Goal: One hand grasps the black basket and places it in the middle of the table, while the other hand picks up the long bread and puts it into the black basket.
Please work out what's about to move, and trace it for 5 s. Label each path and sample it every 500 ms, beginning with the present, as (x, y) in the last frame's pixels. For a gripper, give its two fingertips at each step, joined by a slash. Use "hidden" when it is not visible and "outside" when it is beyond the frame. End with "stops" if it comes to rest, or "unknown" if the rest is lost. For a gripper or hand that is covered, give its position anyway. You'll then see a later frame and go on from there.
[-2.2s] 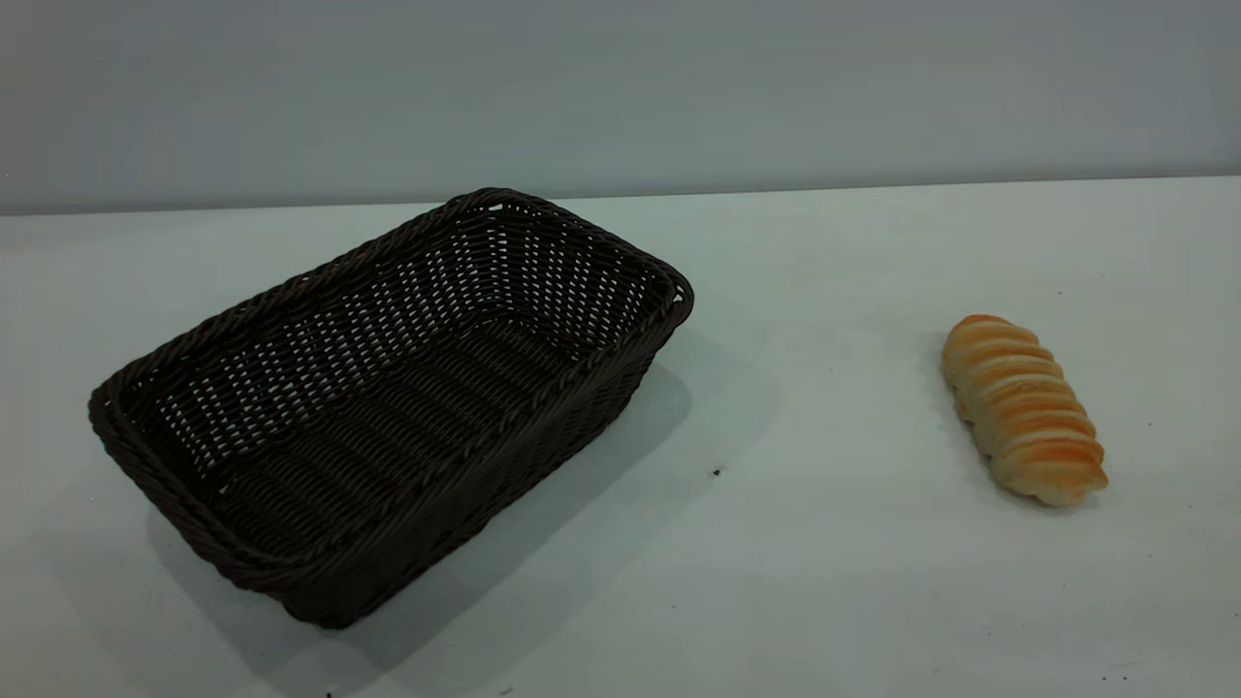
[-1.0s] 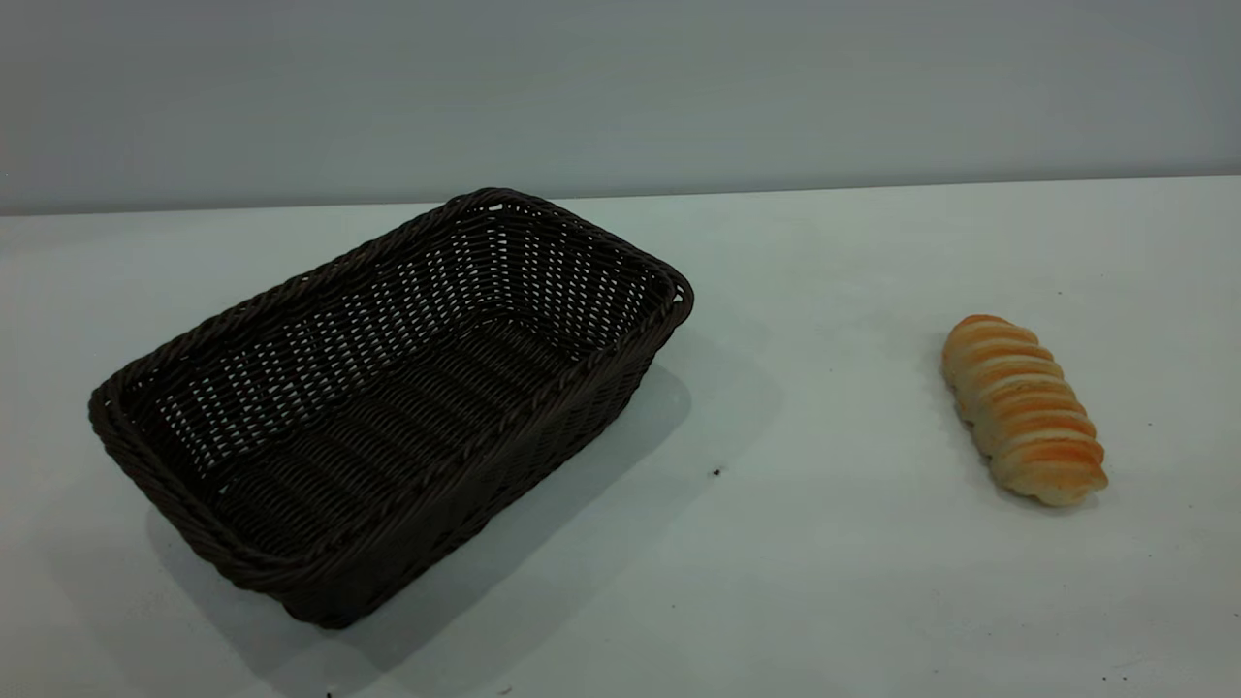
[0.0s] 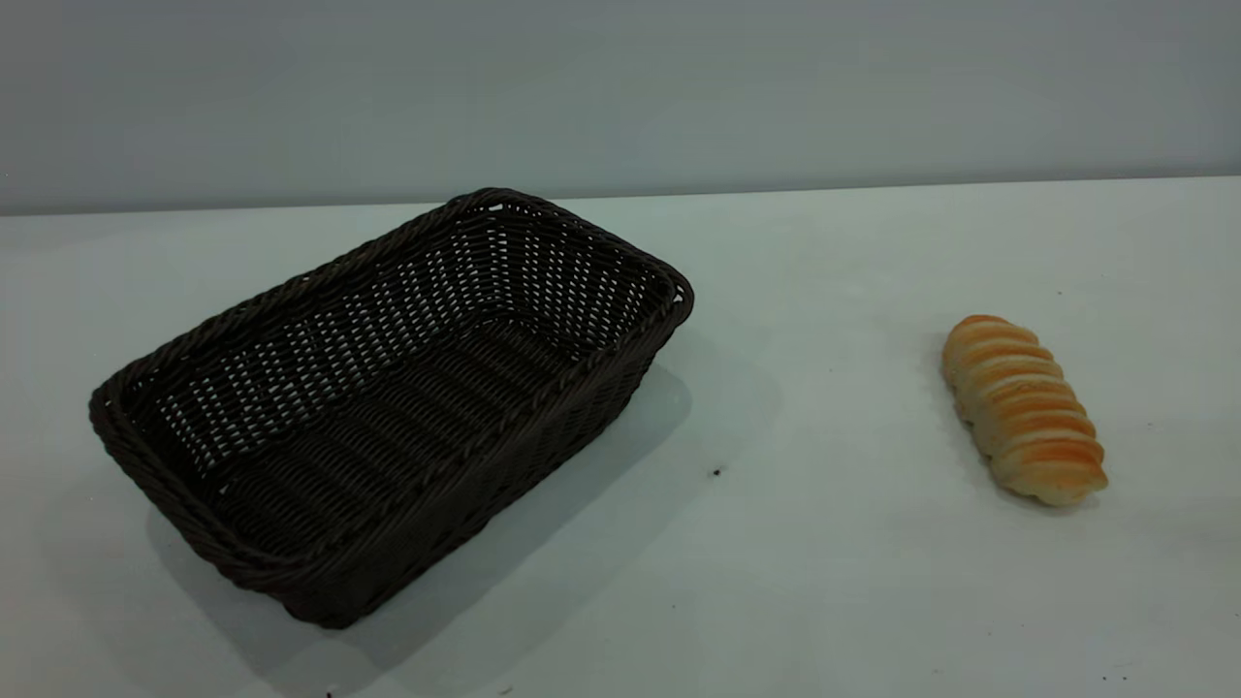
black wicker basket: (394, 407) (394, 407) (394, 407) (394, 407) (394, 407) (394, 407) (394, 407) (396, 411) (421, 401) (500, 269) (548, 340)
robot's left gripper: outside outside outside/(59, 276) (2, 459)/(99, 373) (29, 531)/(125, 450) (75, 465)/(166, 391) (116, 491)/(206, 420) (139, 569)/(224, 507) (194, 530)/(215, 515) (271, 316)/(291, 307) (322, 397)/(342, 390)

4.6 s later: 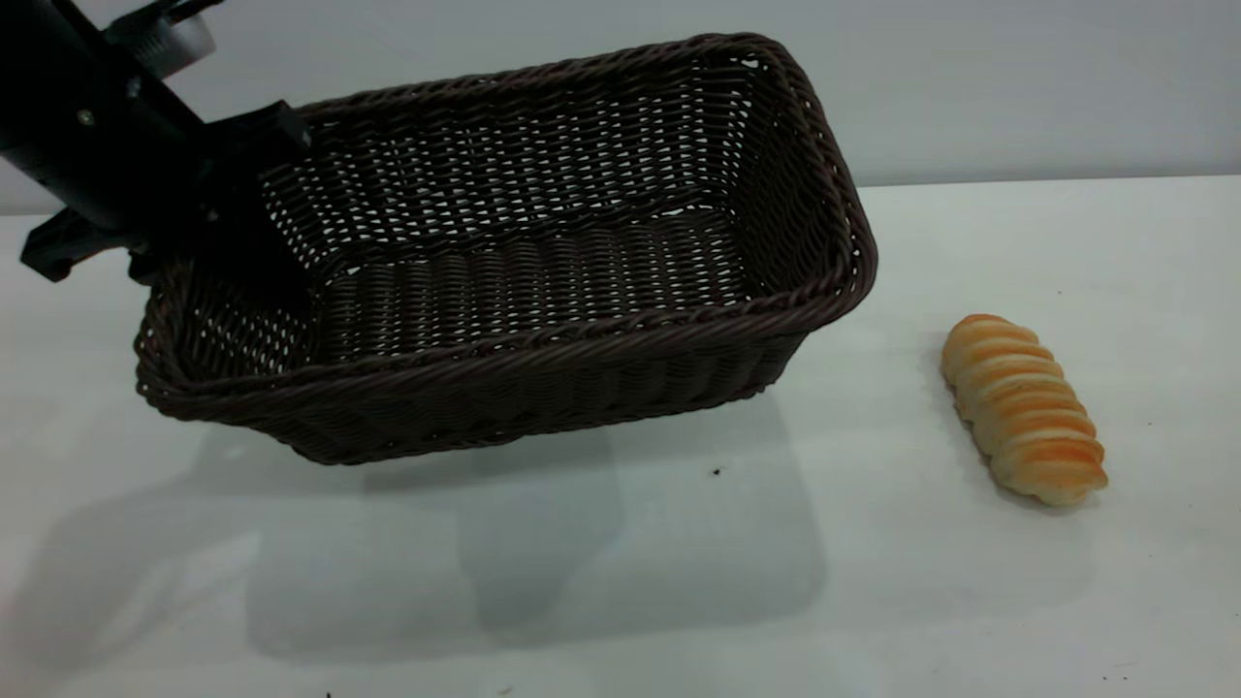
black wicker basket: (510, 254) (557, 362) (578, 422) (578, 434) stops
long ridged bread: (1024, 409) (1024, 409) (1024, 409) (1024, 409) (1024, 409) (1024, 409) (1024, 409) (1024, 409) (1024, 411) (1024, 412) (1034, 328)
robot's left gripper: (282, 304)/(302, 296) (339, 406)/(359, 400) (363, 439)/(382, 434) (326, 463)/(415, 440) (299, 367)/(390, 345) outside outside outside stops
robot's right gripper: outside outside outside outside outside outside (1198, 322)/outside (1106, 378)/(1164, 391) (1032, 379)/(1085, 379) (1028, 442)/(1077, 438) (1026, 476)/(1059, 474)

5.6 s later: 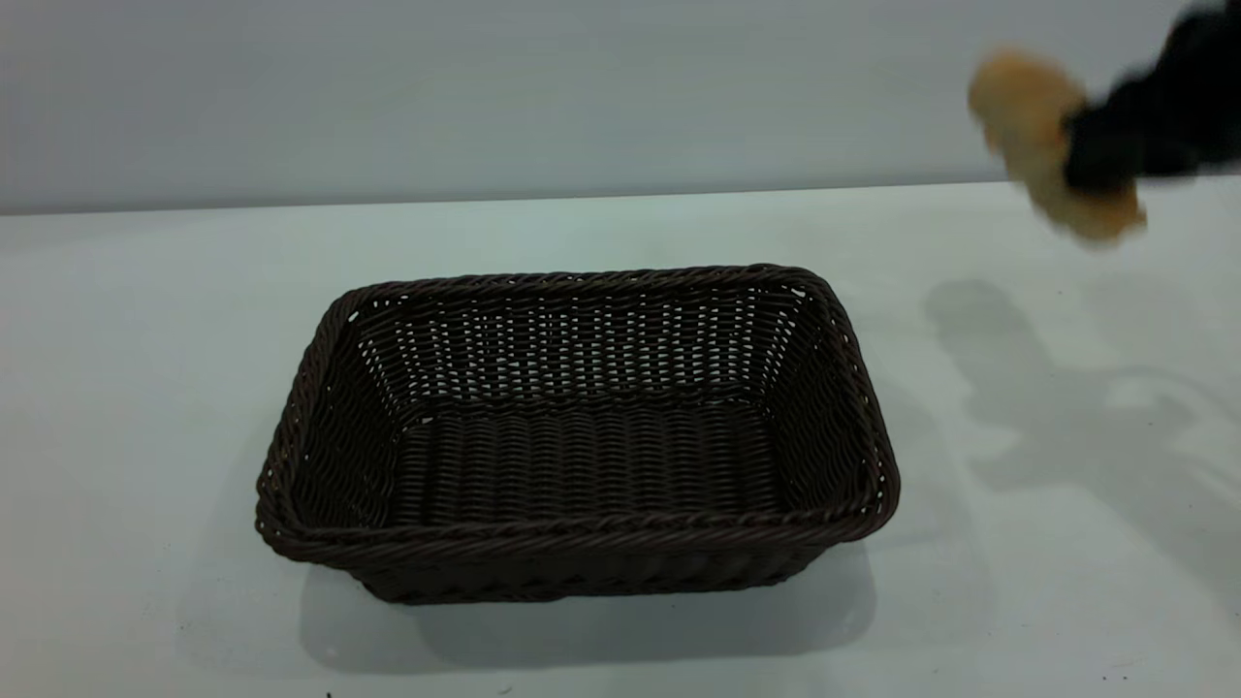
long ridged bread: (1055, 147) (868, 250) (681, 353) (659, 430) (675, 465) stops
robot's right gripper: (1085, 187)/(1089, 186) (707, 189)/(711, 187) (675, 404)/(679, 402) (683, 386)/(715, 360) outside outside outside outside outside outside outside

